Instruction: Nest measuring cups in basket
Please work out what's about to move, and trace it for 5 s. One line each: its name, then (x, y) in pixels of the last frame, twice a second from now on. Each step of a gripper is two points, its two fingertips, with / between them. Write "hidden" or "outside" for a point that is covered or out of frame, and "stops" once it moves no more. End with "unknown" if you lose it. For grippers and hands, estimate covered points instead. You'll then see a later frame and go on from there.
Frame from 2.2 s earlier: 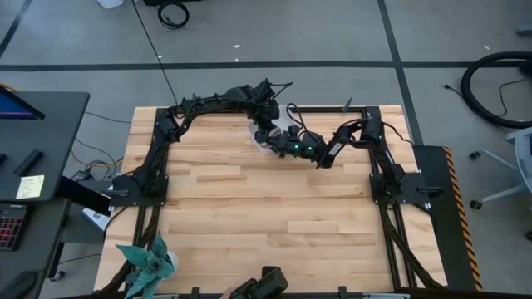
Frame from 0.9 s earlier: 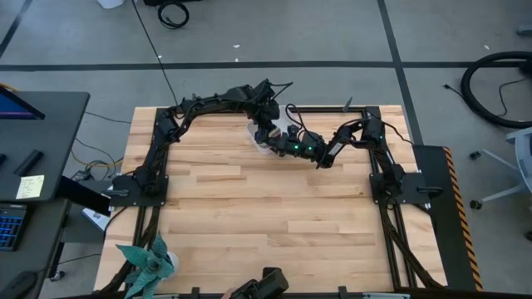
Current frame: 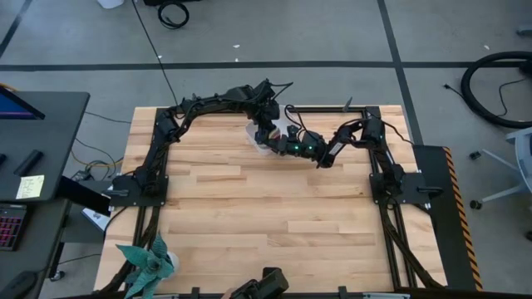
nested colourful measuring cups: (269, 135) (269, 136) (269, 138) (269, 139) (269, 140) (269, 140) (271, 141) (273, 142) stops
robot's left gripper: (275, 132)/(275, 132) (275, 132)/(275, 133) (275, 133)/(275, 133) (274, 133)/(274, 134) (274, 133)/(274, 133) (274, 133)/(274, 134) (273, 131)/(273, 132) (273, 133)/(273, 133) (274, 131)/(274, 131) (270, 122)/(270, 122) (264, 113)/(264, 113)
robot's right gripper: (262, 139)/(263, 141) (261, 140)/(262, 142) (261, 142)/(262, 145) (261, 143)/(262, 146) (262, 145)/(265, 147) (260, 155)/(263, 159) (263, 167)/(267, 170) (270, 168)/(276, 170) (270, 168)/(276, 169) (271, 163)/(276, 163) (290, 144)/(294, 143)

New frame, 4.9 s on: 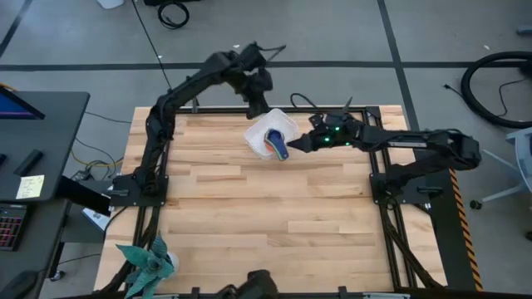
white plastic basket: (271, 134) (272, 134) (272, 133) (276, 130) (283, 125) (286, 124) (286, 124) (284, 123) (279, 120) (275, 121) (274, 121)
nested colourful measuring cups: (276, 144) (276, 144) (277, 144) (279, 141) (283, 134) (283, 132) (283, 132) (282, 131) (277, 128) (271, 128) (269, 128)
robot's left gripper: (268, 110)/(268, 110) (256, 135)/(256, 135) (262, 164)/(262, 164) (262, 156)/(262, 157) (261, 133)/(262, 134) (257, 121)/(257, 121) (264, 148)/(264, 149) (268, 146)/(268, 147) (264, 137)/(264, 137) (247, 141)/(247, 141) (258, 159)/(259, 159)
robot's right gripper: (285, 144)/(289, 143) (303, 155)/(310, 154) (304, 152)/(310, 150) (305, 149)/(310, 148) (304, 148)/(309, 147) (304, 148)/(310, 147) (319, 133)/(328, 132) (308, 130)/(316, 128) (296, 134)/(303, 133) (291, 136)/(296, 135) (289, 138)/(294, 136)

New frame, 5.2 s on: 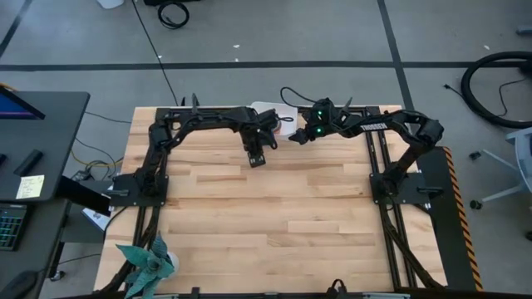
robot's left gripper: (259, 158)/(259, 159) (253, 142)/(253, 142) (250, 146)/(250, 146) (256, 135)/(256, 135) (257, 133)/(257, 134) (254, 135)/(254, 135) (256, 139)/(256, 139) (243, 145)/(243, 145) (242, 145)/(242, 146) (239, 138)/(239, 138) (212, 114)/(212, 114)
robot's right gripper: (288, 138)/(293, 136) (293, 133)/(297, 130) (280, 151)/(284, 148) (281, 143)/(284, 141) (283, 133)/(286, 131) (283, 139)/(287, 136) (282, 142)/(285, 140) (278, 154)/(280, 152) (277, 141)/(281, 138) (278, 134)/(280, 130) (306, 109)/(309, 103)

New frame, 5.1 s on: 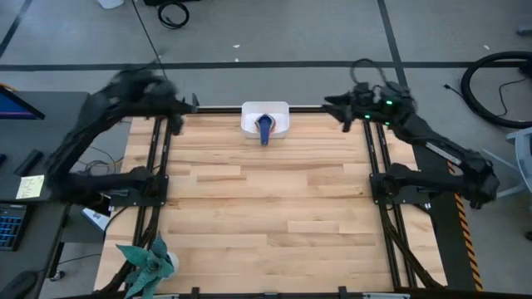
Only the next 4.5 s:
robot's left gripper: (196, 109)/(197, 109) (127, 119)/(127, 119) (98, 145)/(98, 145) (95, 151)/(96, 152) (141, 136)/(142, 136) (181, 127)/(181, 128) (195, 134)/(195, 134) stops
robot's right gripper: (318, 106)/(321, 99) (351, 112)/(356, 105) (364, 123)/(370, 117) (372, 130)/(378, 125) (354, 124)/(359, 119) (345, 128)/(351, 122) stops

